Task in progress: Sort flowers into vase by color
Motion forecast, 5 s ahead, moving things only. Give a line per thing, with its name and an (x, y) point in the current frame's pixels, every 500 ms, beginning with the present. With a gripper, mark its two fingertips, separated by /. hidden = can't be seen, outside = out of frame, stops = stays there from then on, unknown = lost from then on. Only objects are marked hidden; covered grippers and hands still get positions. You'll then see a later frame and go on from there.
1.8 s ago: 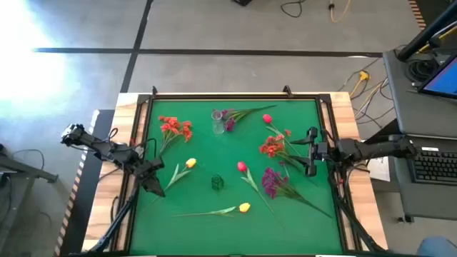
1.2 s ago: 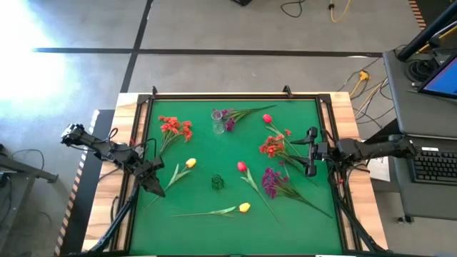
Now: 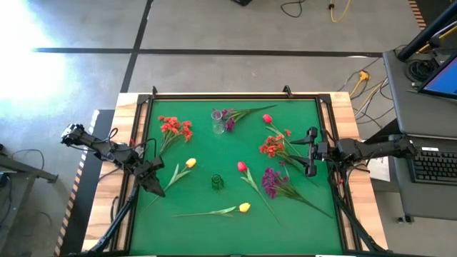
robot's left gripper: (164, 197)/(162, 193) (164, 197)/(162, 193) (163, 198)/(164, 192) (172, 188)/(167, 189) (164, 123)/(168, 126) (175, 136)/(176, 145) (178, 137)/(179, 144) (184, 150)/(185, 159) (172, 168)/(177, 176) (166, 170)/(175, 179) (169, 174)/(178, 183)
robot's right gripper: (287, 158)/(287, 146) (287, 158)/(287, 146) (287, 158)/(287, 146) (287, 158)/(287, 146) (287, 155)/(287, 144) (289, 138)/(290, 131) (284, 143)/(286, 136) (285, 146)/(285, 135) (280, 148)/(281, 137) stops

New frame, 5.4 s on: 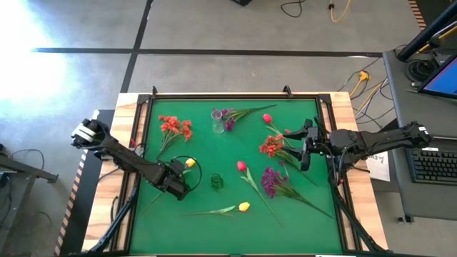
yellow tulip: (174, 179) (173, 178) (187, 154) (199, 122) (201, 96) (204, 90) (213, 93) (219, 100) (226, 106) stops
robot's left gripper: (171, 177)/(177, 182) (173, 179)/(174, 179) (190, 158)/(190, 158) (205, 122)/(205, 122) (202, 89)/(202, 89) (211, 90)/(211, 90) (214, 93)/(215, 95) (211, 98)/(215, 104) (199, 112)/(204, 120) (184, 139)/(190, 146) (184, 148)/(190, 156)
robot's right gripper: (280, 147)/(282, 137) (280, 148)/(282, 137) (280, 148)/(282, 137) (280, 148)/(281, 138) (280, 143)/(283, 133) (280, 142)/(283, 132) (280, 143)/(284, 133) (280, 143)/(284, 133) (281, 139)/(285, 130) (277, 143)/(282, 134) (284, 162)/(287, 153)

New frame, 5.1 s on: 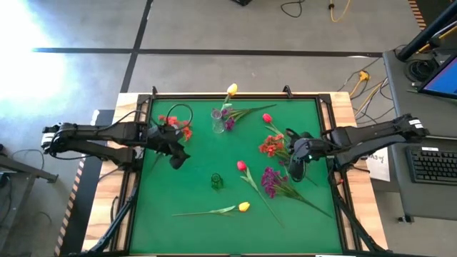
purple flower bunch: (285, 189) (285, 189) (285, 189) (285, 189) (284, 187) (283, 185) (279, 179) (266, 166) (251, 170) (240, 165) (230, 161)
robot's left gripper: (184, 149)/(189, 157) (184, 146)/(190, 153) (184, 149)/(190, 157) (183, 157)/(189, 166) (184, 154)/(189, 163) (184, 155)/(190, 164) (185, 155)/(191, 164) (188, 154)/(193, 163) (178, 157)/(184, 166) (173, 156)/(179, 165) (173, 154)/(180, 162)
robot's right gripper: (285, 166)/(289, 157) (288, 176)/(293, 167) (294, 194)/(298, 182) (294, 199)/(298, 186) (290, 196)/(293, 188) (291, 192)/(292, 191) (288, 188)/(289, 187) (268, 172)/(268, 171) (245, 171)/(245, 170) (231, 167)/(231, 166) (223, 165)/(223, 164)

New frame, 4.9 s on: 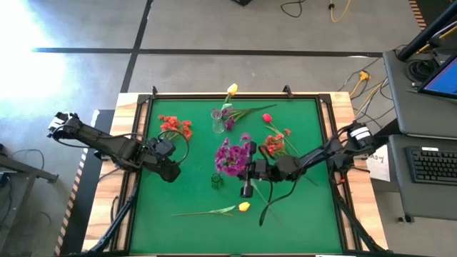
purple flower bunch: (231, 161) (227, 163) (224, 166) stops
robot's left gripper: (173, 154)/(180, 163) (173, 152)/(180, 160) (173, 152)/(180, 160) (173, 149)/(181, 157) (173, 148)/(181, 155) (173, 148)/(181, 155) (173, 147)/(182, 154) (170, 145)/(178, 151) (163, 140)/(172, 144) stops
robot's right gripper: (224, 165)/(224, 164) (222, 168)/(222, 162) (221, 175)/(222, 163) (229, 176)/(231, 160) (243, 175)/(246, 159) (255, 168)/(260, 154) (262, 167)/(267, 155) stops

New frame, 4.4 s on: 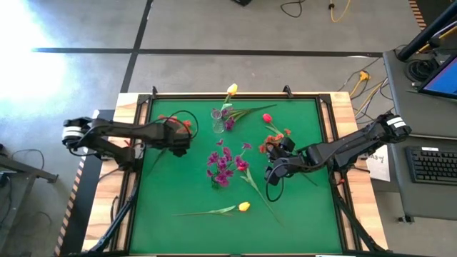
orange flower bunch: (171, 134) (171, 134) (171, 134) (171, 134) (172, 133) (174, 128) (182, 112) (181, 111) (176, 130) (191, 141) (199, 147)
robot's left gripper: (162, 137)/(171, 142) (163, 136)/(172, 141) (162, 139)/(170, 144) (164, 141)/(169, 144) (166, 142)/(166, 142) (170, 136)/(170, 136) (181, 121)/(181, 121) (186, 122)/(186, 122) (186, 142)/(186, 142) (200, 151)/(200, 151) (207, 155)/(207, 155)

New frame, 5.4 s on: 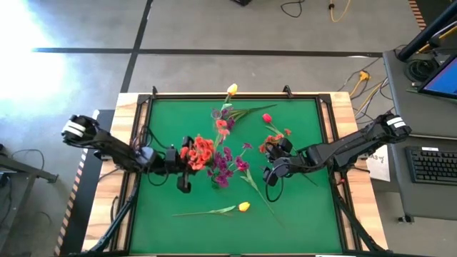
orange flower bunch: (204, 156) (208, 162) (207, 163) (208, 165) (206, 168) stops
robot's left gripper: (210, 162)/(210, 162) (212, 166)/(212, 166) (212, 168)/(212, 168) (213, 169)/(213, 169) (213, 169)/(213, 173) (215, 168)/(214, 181) (212, 168)/(211, 182) (201, 170)/(200, 183) (190, 163)/(192, 175) (186, 147)/(190, 160) (185, 145)/(190, 157)
robot's right gripper: (259, 166)/(265, 153) (259, 166)/(265, 153) (259, 166)/(265, 153) (259, 166)/(265, 153) (259, 166)/(265, 153) (259, 166)/(265, 153) (259, 167)/(265, 154) (259, 166)/(266, 154) (264, 158)/(272, 146) (265, 143)/(273, 132) (270, 123)/(281, 116)

